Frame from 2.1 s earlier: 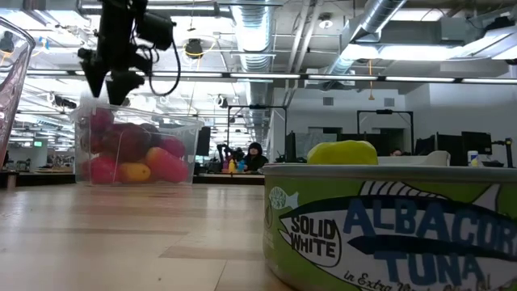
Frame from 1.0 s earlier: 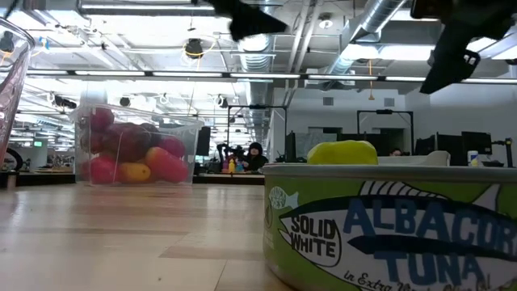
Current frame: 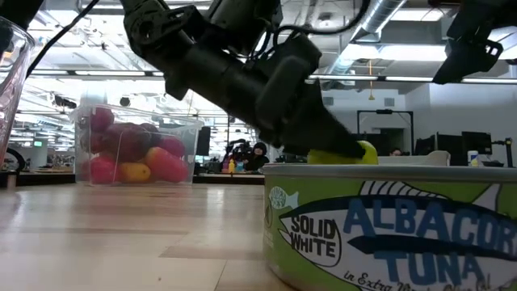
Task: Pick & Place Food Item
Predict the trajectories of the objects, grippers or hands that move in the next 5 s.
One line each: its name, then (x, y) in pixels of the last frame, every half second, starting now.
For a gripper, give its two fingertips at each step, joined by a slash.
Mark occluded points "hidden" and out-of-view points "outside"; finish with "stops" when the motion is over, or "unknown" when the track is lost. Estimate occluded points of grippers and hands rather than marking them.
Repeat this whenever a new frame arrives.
yellow-green apple: (343, 168) (343, 167) (346, 100) hidden hidden hidden hidden (153, 60) (168, 112) (166, 129) (162, 131)
robot's left gripper: (346, 159)/(364, 150) (338, 159)/(352, 155) (336, 99)/(351, 79) outside outside outside outside (145, 65)/(165, 60) (166, 115)/(183, 112) (163, 121)/(183, 121) (188, 51)/(204, 32)
robot's right gripper: (445, 39)/(435, 84) (443, 40)/(434, 84) (439, 33)/(430, 80) (407, 16)/(398, 63) (389, 28)/(388, 69) (379, 38)/(381, 74) (375, 44)/(377, 78) (368, 51)/(374, 83) (366, 52)/(374, 84) (366, 52)/(374, 84) (392, 94)/(405, 114)

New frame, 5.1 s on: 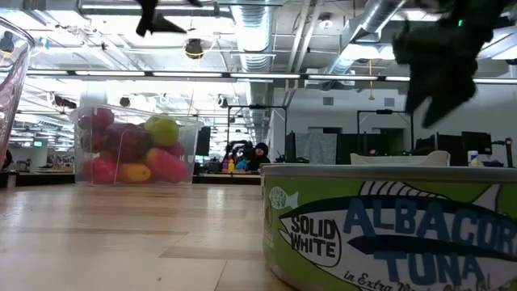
blue-labelled can: hidden hidden hidden hidden hidden (384, 147) (371, 132) (370, 135) (377, 155) (378, 163) hidden
robot's left gripper: (188, 34)/(202, 10) (184, 11)/outside (178, 2)/outside outside outside outside outside (172, 2)/outside stops
robot's right gripper: (403, 115)/(422, 129) (409, 162)/(430, 167) (416, 183)/(424, 185) (421, 185)/(421, 186) (408, 162)/(408, 162) (393, 134)/(393, 134) (368, 101)/(368, 101) (385, 124)/(385, 124) (389, 146)/(389, 146) (389, 153)/(389, 153) (387, 153)/(392, 153)

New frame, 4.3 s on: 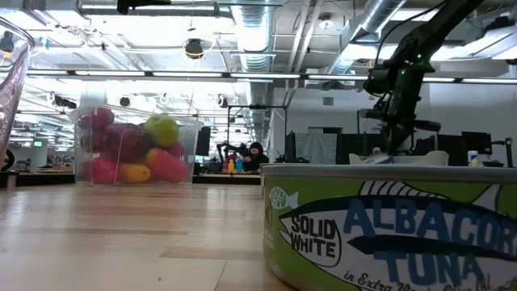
can with gold lid: hidden hidden hidden hidden hidden (283, 181) (284, 181) (286, 181) hidden hidden (369, 159)
robot's left gripper: (172, 2)/outside (172, 2)/outside (172, 3)/outside outside outside (142, 8)/outside (149, 19)/outside (152, 21)/(150, 1) (151, 20)/(150, 4) stops
robot's right gripper: (389, 153)/(389, 153) (389, 153)/(389, 153) (380, 139)/(393, 142) (346, 91)/(358, 99) (317, 138)/(328, 146) (314, 163)/(325, 169) (295, 154)/(309, 162) (309, 171)/(311, 172) (324, 173)/(324, 173) (364, 169)/(364, 169) (374, 140)/(374, 140)

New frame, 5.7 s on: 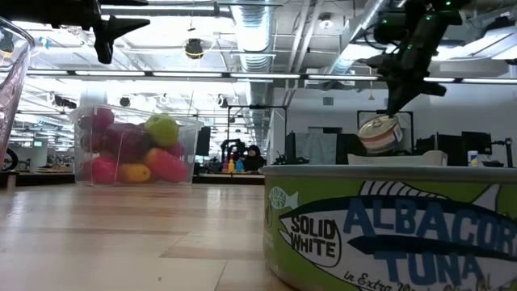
can with gold lid: (380, 134) (399, 150) hidden hidden hidden hidden hidden hidden hidden hidden hidden
red-labelled can: hidden hidden hidden hidden hidden hidden hidden hidden (358, 158) (247, 163) (177, 165)
robot's left gripper: (152, 22)/(150, 6) (152, 25)/(150, 9) (153, 31)/(151, 15) (153, 31)/(151, 15) (153, 31)/(151, 15) (153, 31)/(151, 14) (155, 34)/(153, 18) (158, 41)/(157, 25) (158, 41)/(158, 25) (158, 41)/(158, 25) (169, 79)/(172, 67)
robot's right gripper: (388, 114)/(388, 114) (402, 131)/(402, 131) (411, 139)/(411, 139) (415, 143)/(418, 143) (394, 115)/(408, 119) (386, 72)/(391, 88) (406, 121)/(386, 145) (358, 195)/(353, 209) (354, 203)/(353, 204) (364, 192)/(364, 192) (329, 86)/(329, 86)

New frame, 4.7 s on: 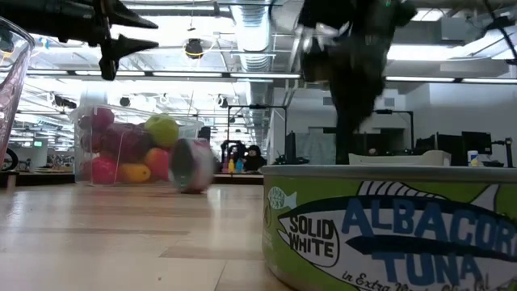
red-labelled can: (192, 166) (168, 165) (148, 165) (150, 165) (151, 165) (151, 165) (152, 165) (152, 165) (160, 165) (171, 165) (204, 140)
robot's left gripper: (160, 45)/(160, 30) (180, 79)/(183, 68) (160, 98)/(166, 96) (169, 128)/(174, 129) (225, 105)/(232, 102) (181, 115)/(185, 116) (162, 124)/(176, 134) (144, 138)/(157, 149) (142, 155)/(155, 166) (152, 160)/(162, 168) (182, 143)/(191, 143)
robot's right gripper: (337, 148)/(337, 148) (333, 65)/(333, 65) (342, 67)/(342, 67) (344, 68)/(344, 68) (351, 72)/(351, 72) (346, 72)/(346, 72) stops

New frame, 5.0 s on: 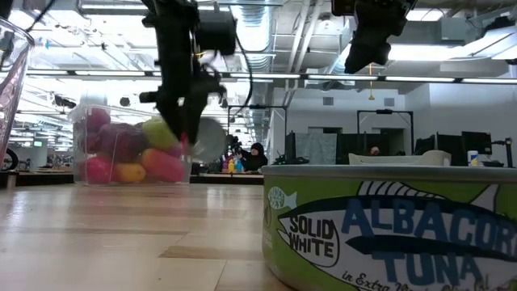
red-labelled can: (204, 140) (258, 10) hidden hidden hidden hidden hidden (341, 44) (372, 125) (375, 143) (381, 154)
robot's left gripper: (182, 143)/(191, 143) (246, 29)/(250, 16) outside outside outside outside (268, 7)/outside (266, 3)/outside outside stops
robot's right gripper: (346, 70)/(346, 76) (298, 16)/(303, 44) outside outside outside outside outside (351, 30)/(355, 40) (378, 110)/(385, 119) (381, 133)/(389, 142) (377, 130)/(394, 149)

